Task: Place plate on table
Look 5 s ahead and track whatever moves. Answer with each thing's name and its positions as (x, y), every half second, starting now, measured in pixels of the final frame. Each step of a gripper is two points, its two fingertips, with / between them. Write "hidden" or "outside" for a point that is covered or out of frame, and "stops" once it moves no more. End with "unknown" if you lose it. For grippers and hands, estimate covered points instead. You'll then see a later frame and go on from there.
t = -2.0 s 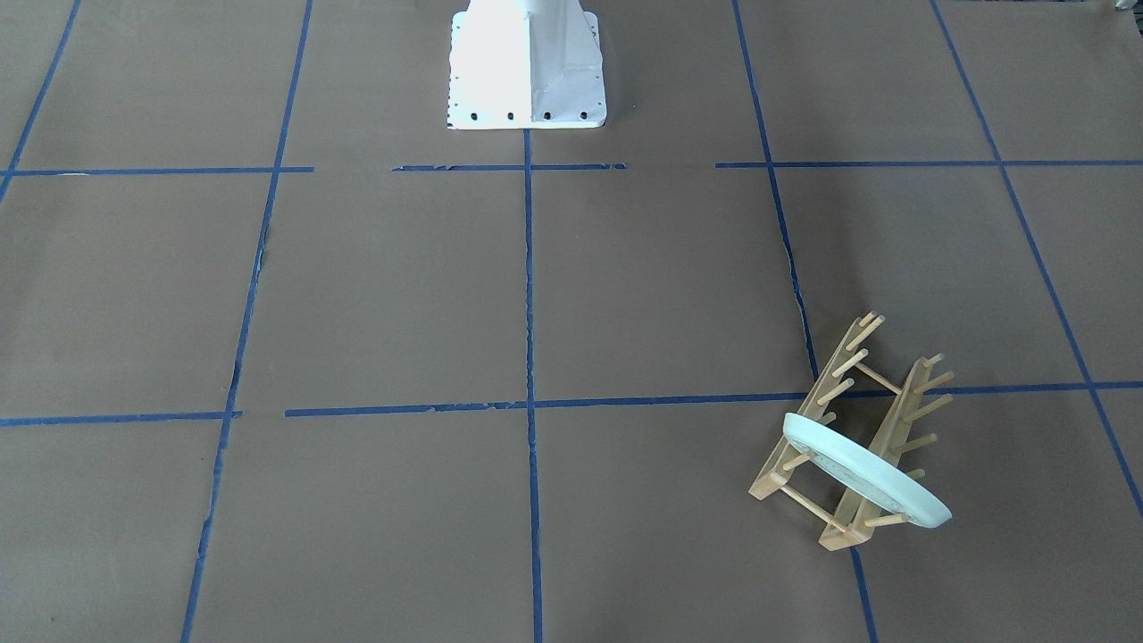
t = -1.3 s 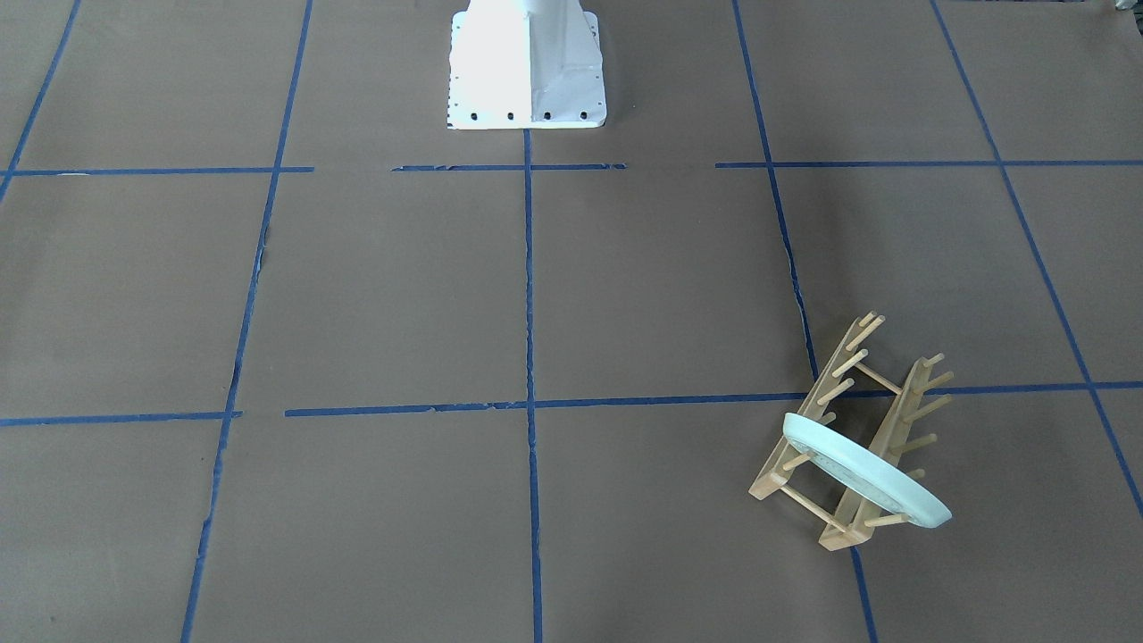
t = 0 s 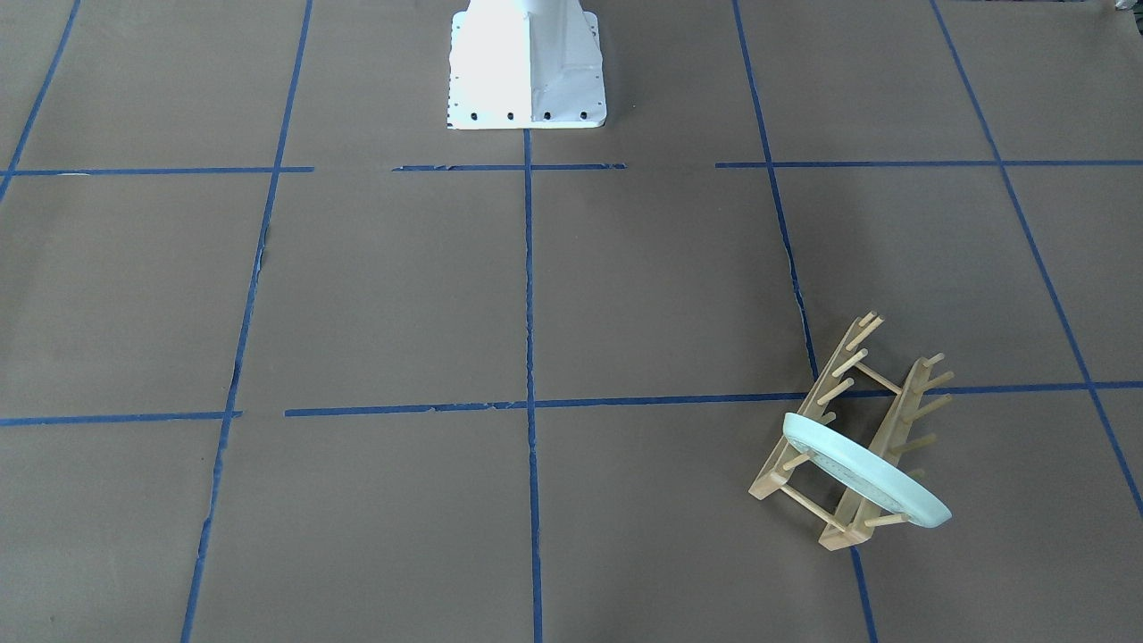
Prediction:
robot's left gripper: outside (1139, 330)/(1110, 319) (1024, 358)/(1018, 356) (937, 385)/(946, 389) (890, 425)/(896, 437) (879, 445)/(883, 456) (875, 453)/(877, 460) stops

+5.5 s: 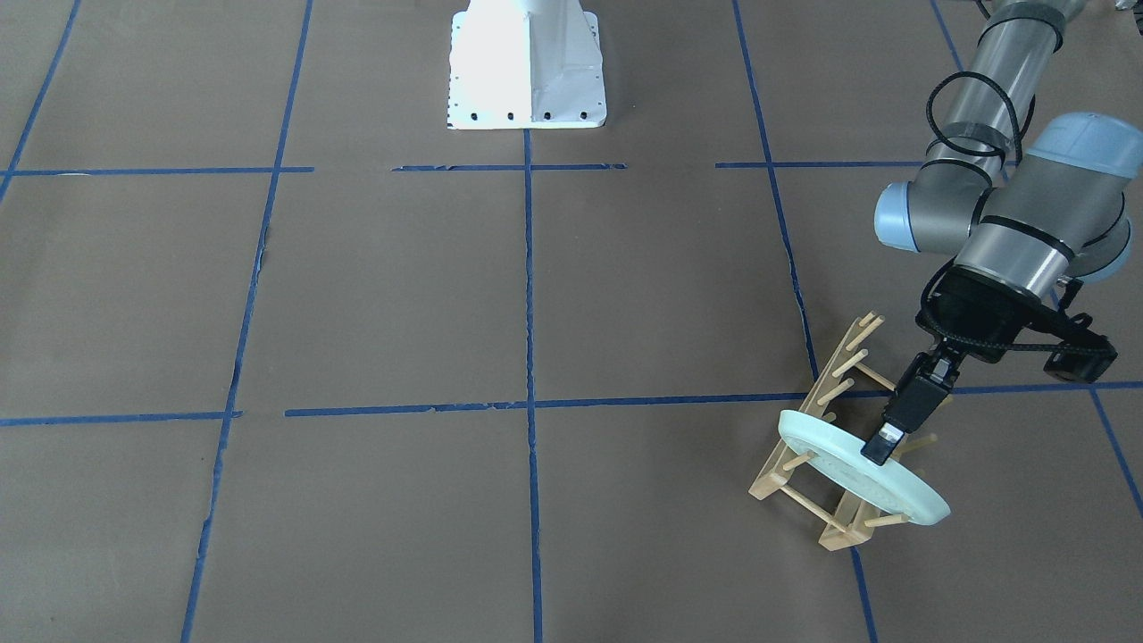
light blue plate: (863, 468) (864, 464) (863, 452) (870, 444) (905, 447) (923, 436) (886, 379) (849, 321) (805, 290) (752, 292) (698, 295)
robot's left gripper: (873, 459)/(873, 459) (879, 449)/(879, 449) (886, 433)/(886, 433) (893, 427)/(894, 427) (945, 432)/(946, 432) (1010, 410)/(1011, 410) (997, 340)/(998, 340) (893, 282)/(893, 282) (722, 256)/(720, 256) (646, 259)/(644, 259) (631, 275)/(630, 275)

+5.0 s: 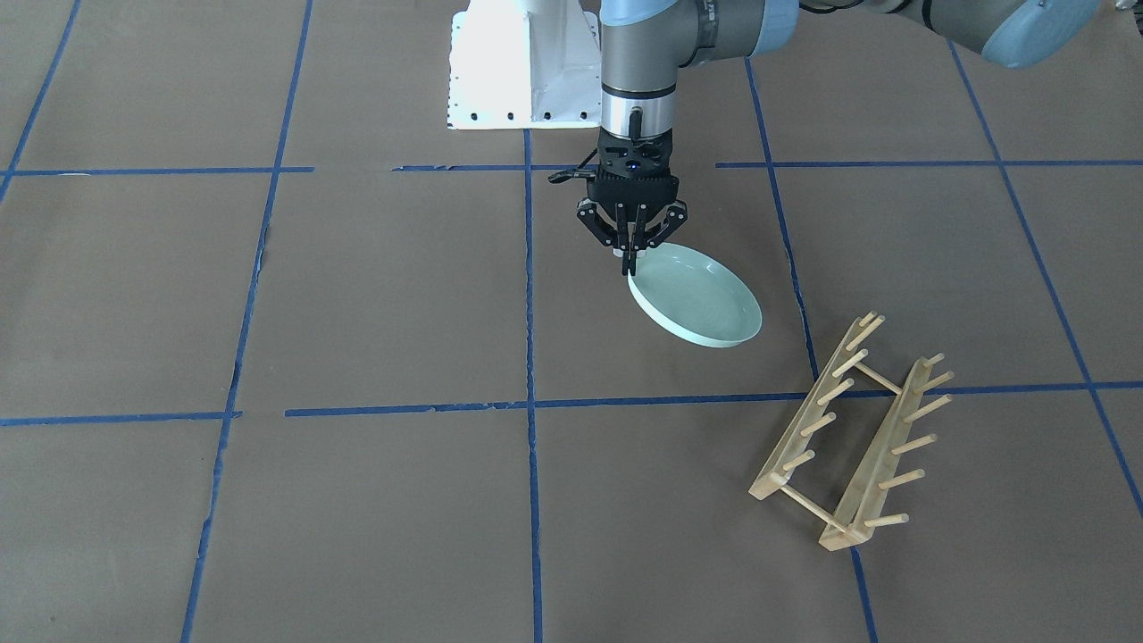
light blue plate: (695, 295) (685, 301) (677, 304) stops
robot's left gripper: (631, 275)/(630, 275) (632, 276)/(630, 276) (638, 274)/(612, 270) (643, 255)/(581, 245) (694, 253)/(619, 237) (884, 282)/(795, 263) (1125, 297)/(1032, 284) outside outside outside outside

